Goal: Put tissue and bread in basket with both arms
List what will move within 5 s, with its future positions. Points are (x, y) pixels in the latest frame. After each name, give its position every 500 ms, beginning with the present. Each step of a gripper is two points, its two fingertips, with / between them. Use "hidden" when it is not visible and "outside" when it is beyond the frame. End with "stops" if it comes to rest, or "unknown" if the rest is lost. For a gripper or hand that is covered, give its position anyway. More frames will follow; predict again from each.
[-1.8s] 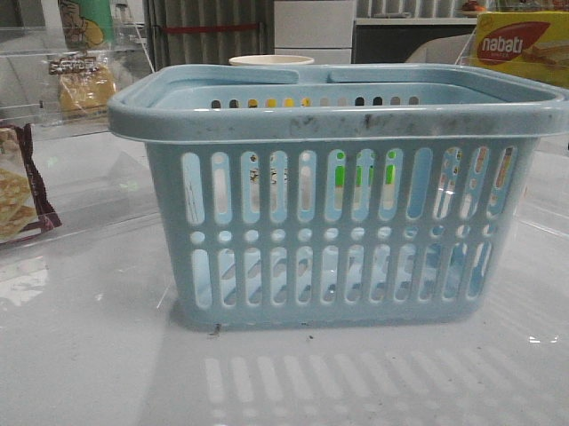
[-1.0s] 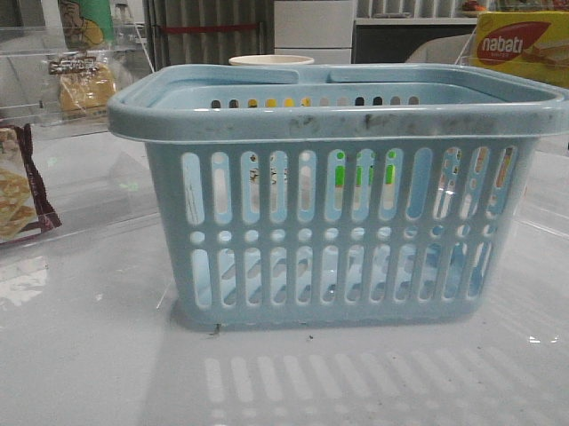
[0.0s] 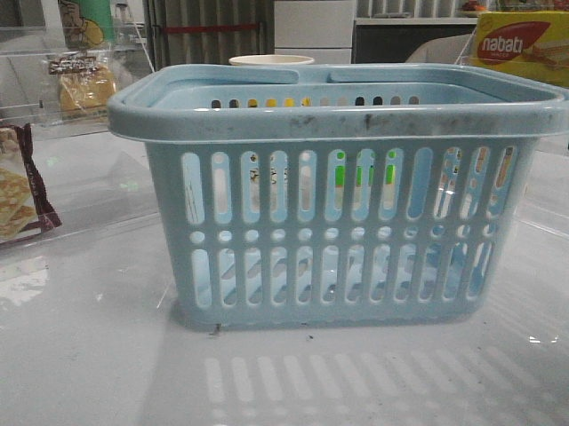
black tissue pack: hidden hidden hidden hidden hidden hidden hidden hidden (438, 252) (417, 264) (417, 264)

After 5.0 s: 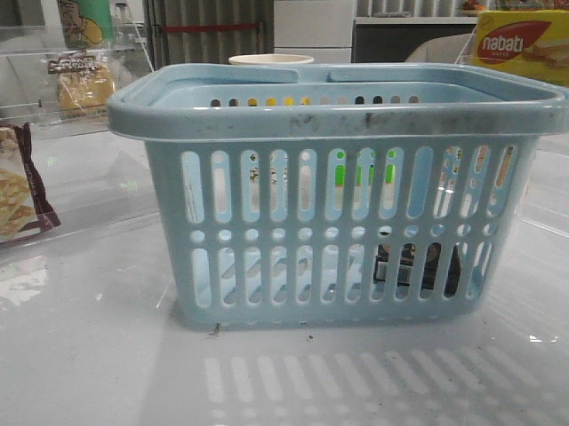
bread in clear wrapper: (82, 86) (82, 86) (82, 86) (83, 87) (76, 53) hidden (245, 11) (264, 161) (283, 229) (290, 233) (290, 233)
left gripper: outside (0, 39)/(52, 50) (17, 52)/(83, 64) (55, 73)/(89, 82) (53, 41)/(72, 50) outside outside (256, 78)/(309, 87) outside outside outside

